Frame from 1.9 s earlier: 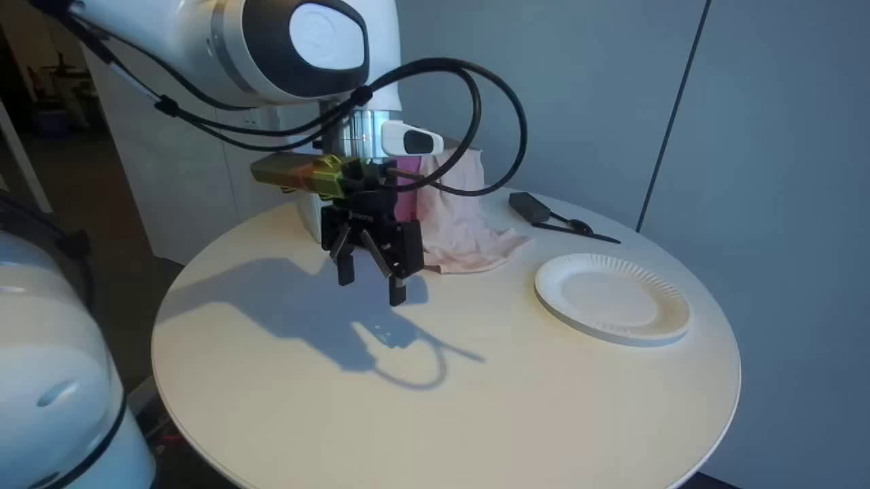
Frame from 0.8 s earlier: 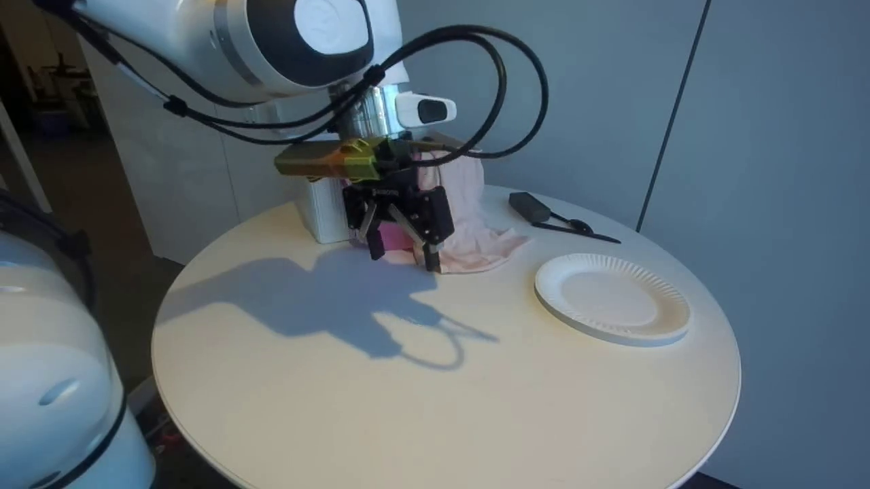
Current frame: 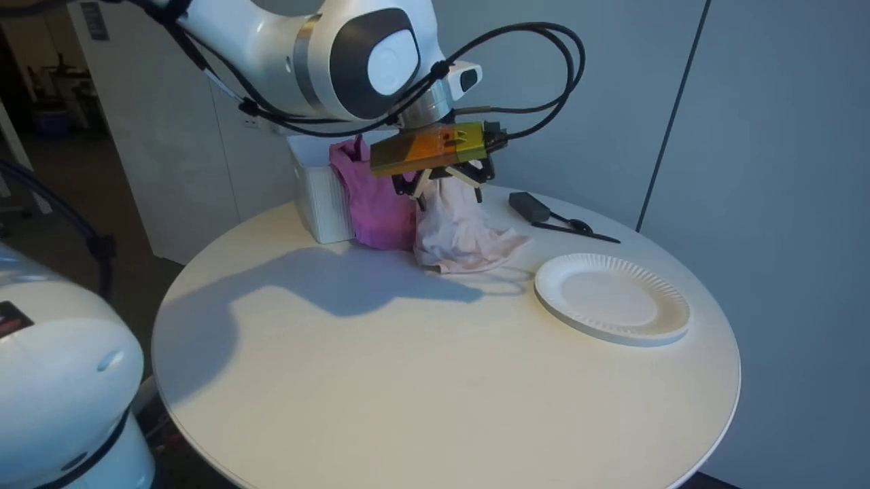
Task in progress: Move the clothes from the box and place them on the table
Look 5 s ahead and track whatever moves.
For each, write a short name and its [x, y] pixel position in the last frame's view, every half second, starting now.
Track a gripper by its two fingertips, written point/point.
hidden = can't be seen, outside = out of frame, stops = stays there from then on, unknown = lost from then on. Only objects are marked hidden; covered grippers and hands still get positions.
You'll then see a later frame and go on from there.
gripper: [477, 199]/[426, 208] [443, 192]/[398, 200] [453, 210]/[412, 221] [441, 213]/[423, 218] [436, 214]/[433, 214] [457, 177]/[454, 178] [486, 60]/[483, 64] [481, 31]/[478, 33] [463, 153]/[434, 161] [435, 197]/[389, 199] [448, 195]/[405, 201]

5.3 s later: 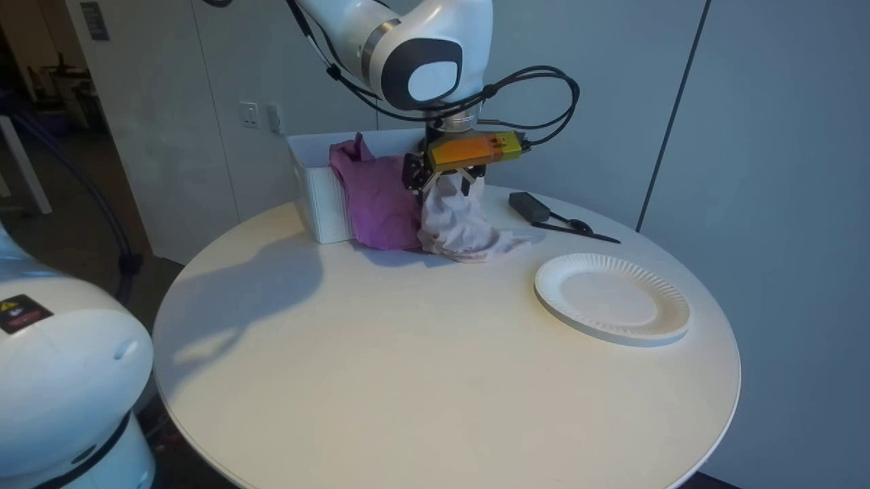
pale peach garment: [458, 209] [458, 210] [460, 212] [461, 213] [460, 212] [459, 203] [464, 183] [470, 155] [476, 110] [487, 78] [510, 91]
gripper: [462, 195]/[421, 203] [472, 198]/[432, 206] [472, 215]/[434, 220] [467, 224]/[441, 226] [458, 225]/[454, 225] [457, 210]/[454, 210] [467, 173]/[464, 173] [476, 125]/[473, 126] [487, 59]/[483, 61] outside/[504, 2] outside

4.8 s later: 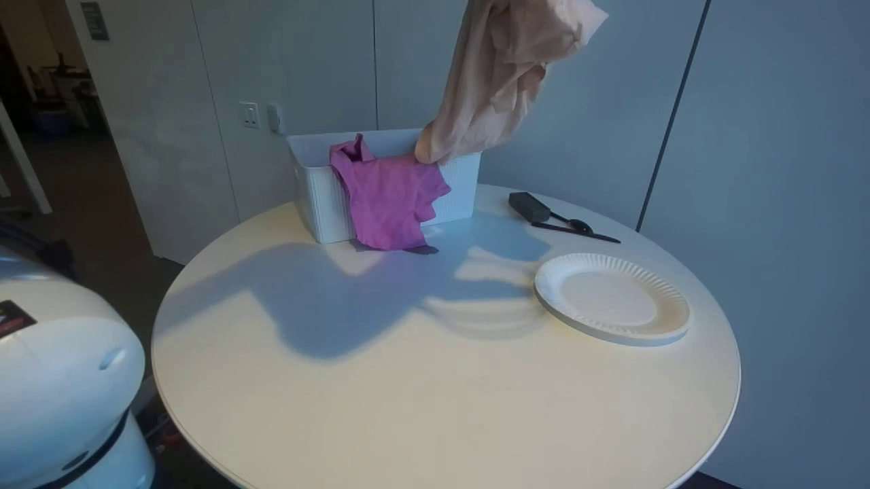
pale peach garment: [498, 68] [500, 137] [456, 218] [438, 261] [440, 271] [442, 277] stops
gripper: outside outside [486, 147]/[482, 149] [458, 247]/[454, 247] [479, 256]/[455, 253] [502, 158]/[444, 162] [442, 109]/[384, 117] [382, 112]/[329, 112] [379, 165]/[333, 161] [375, 181]/[332, 176] [370, 183]/[328, 179]

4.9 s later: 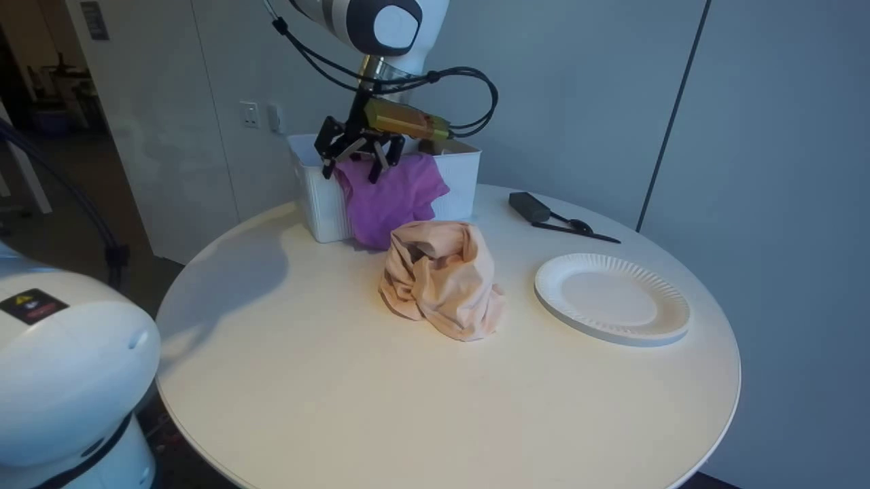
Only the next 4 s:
magenta garment: [387, 194] [386, 193] [386, 193] [395, 189] [399, 177] [403, 165] [415, 153] [428, 160] [460, 237]
gripper: [371, 183]/[328, 179] [367, 185]/[339, 185] [359, 187]/[355, 187] [369, 183]/[364, 183] [390, 159]/[385, 160] [416, 124]/[410, 125] [453, 92]/[447, 95] [496, 79]/[488, 83] [511, 47]/[502, 54]

